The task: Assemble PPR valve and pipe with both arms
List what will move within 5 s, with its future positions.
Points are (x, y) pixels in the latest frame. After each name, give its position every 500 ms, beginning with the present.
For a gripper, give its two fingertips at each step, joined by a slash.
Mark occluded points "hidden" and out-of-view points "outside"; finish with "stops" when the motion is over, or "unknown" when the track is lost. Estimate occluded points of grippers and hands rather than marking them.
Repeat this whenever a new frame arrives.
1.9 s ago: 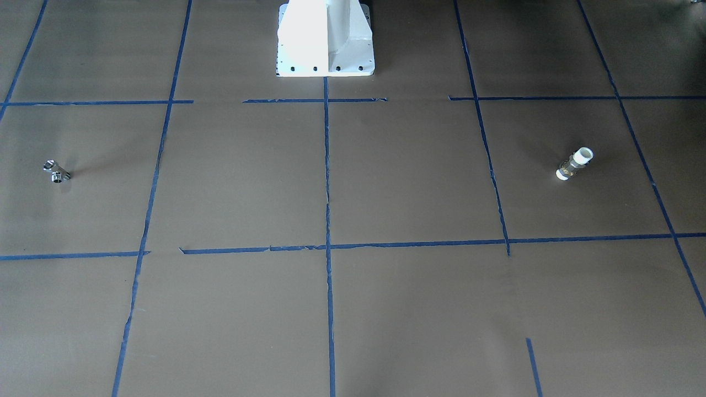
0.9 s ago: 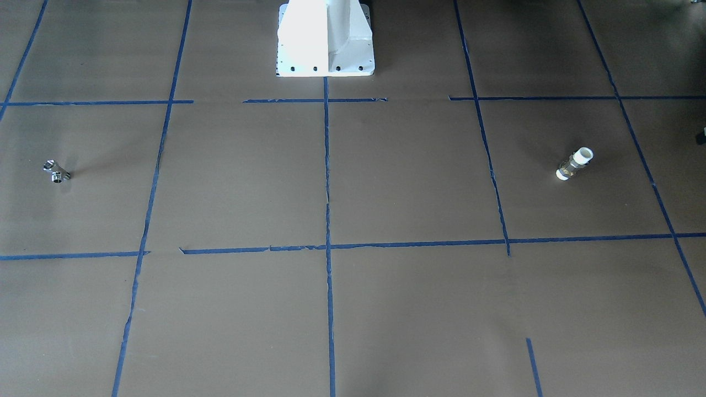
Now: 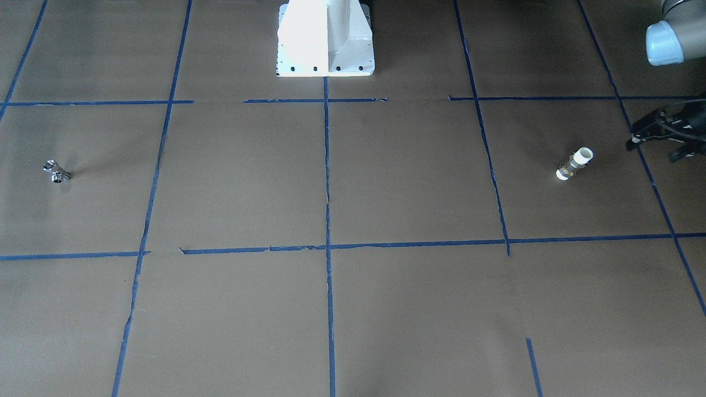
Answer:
white PPR valve with metal body: (575, 164) (575, 164) (575, 164) (575, 164) (575, 164) (575, 164) (575, 164) (574, 163) (525, 163) (466, 163) (400, 165)
robot's left gripper: (667, 159)/(627, 149) (619, 159)/(580, 148) (604, 163)/(566, 152) (604, 166)/(566, 155) (597, 166)/(563, 156) (595, 166)/(563, 157) (589, 166)/(565, 159) (585, 165)/(567, 159) (568, 165)/(549, 160) (469, 159)/(452, 155) (387, 152)/(368, 149)

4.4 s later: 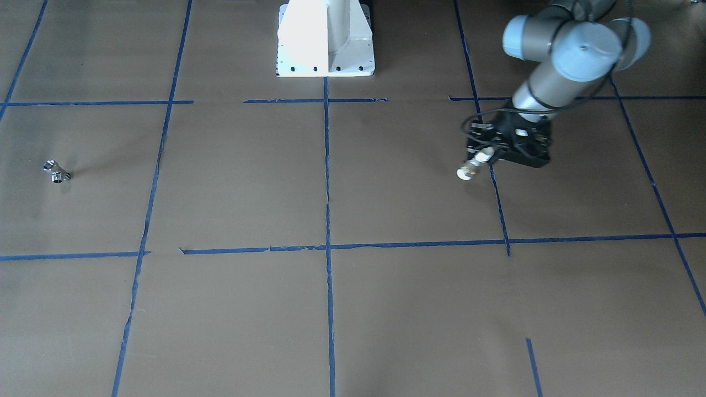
white PPR valve with metal body: (475, 163) (410, 165) (344, 166) (335, 171) (329, 176) stops
robot's left gripper: (486, 163)/(468, 158) (397, 150)/(378, 147) (350, 164)/(331, 162) (333, 173)/(314, 173) (334, 176)/(315, 176) (336, 176)/(317, 176) (342, 176)/(314, 176) (344, 169)/(304, 168) (371, 156)/(328, 153) (383, 156)/(340, 153) (387, 158)/(345, 155)
robot's right gripper: outside outside outside outside outside outside outside outside (22, 180)/outside (72, 168)/(35, 173) (82, 169)/(45, 174)

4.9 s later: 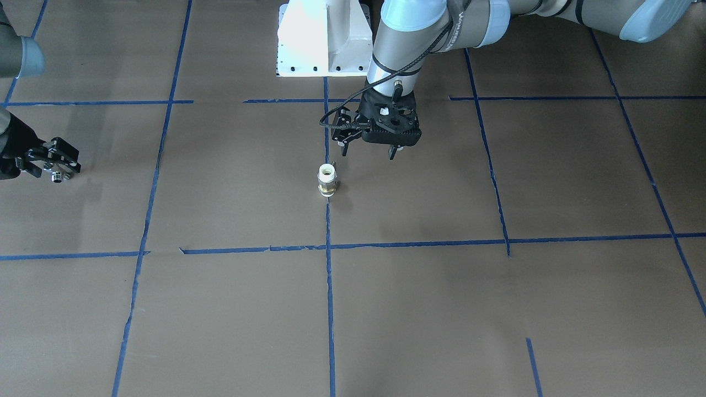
small chrome pipe fitting: (57, 172) (63, 170) (69, 169) (159, 166) (252, 162) (298, 162) (310, 163) (322, 164) stops
robot's left gripper: (387, 158)/(344, 155) (389, 159)/(346, 156) (391, 158)/(348, 155) (418, 144)/(375, 140) (439, 139)/(399, 135) (442, 136)/(403, 132) stops
robot's right gripper: (82, 169)/(45, 174) (75, 173)/(58, 175) (84, 170)/(72, 172) (155, 177)/(144, 177) (272, 164)/(260, 162) (322, 165)/(310, 162) (330, 163)/(318, 160) (337, 166)/(325, 163) stops

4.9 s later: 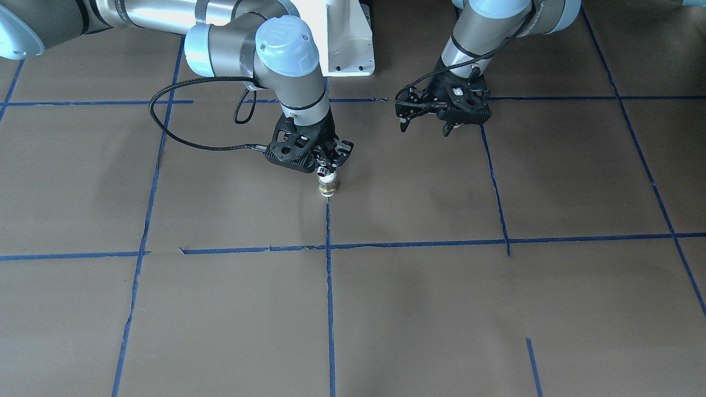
robot's left gripper: (441, 135)/(403, 131) (441, 135)/(403, 131) (441, 135)/(403, 131) (441, 135)/(403, 130) (441, 135)/(402, 130) (442, 134)/(403, 130) (466, 129)/(427, 126) (523, 125)/(483, 119) (606, 126)/(563, 118) outside/(666, 111) outside
robot's right gripper: (335, 167)/(323, 164) (334, 168)/(322, 164) (334, 168)/(322, 164) (336, 168)/(320, 164) (339, 168)/(317, 162) (339, 154)/(300, 146) (251, 133)/(213, 127) (129, 149)/(86, 145) (1, 166)/outside outside outside

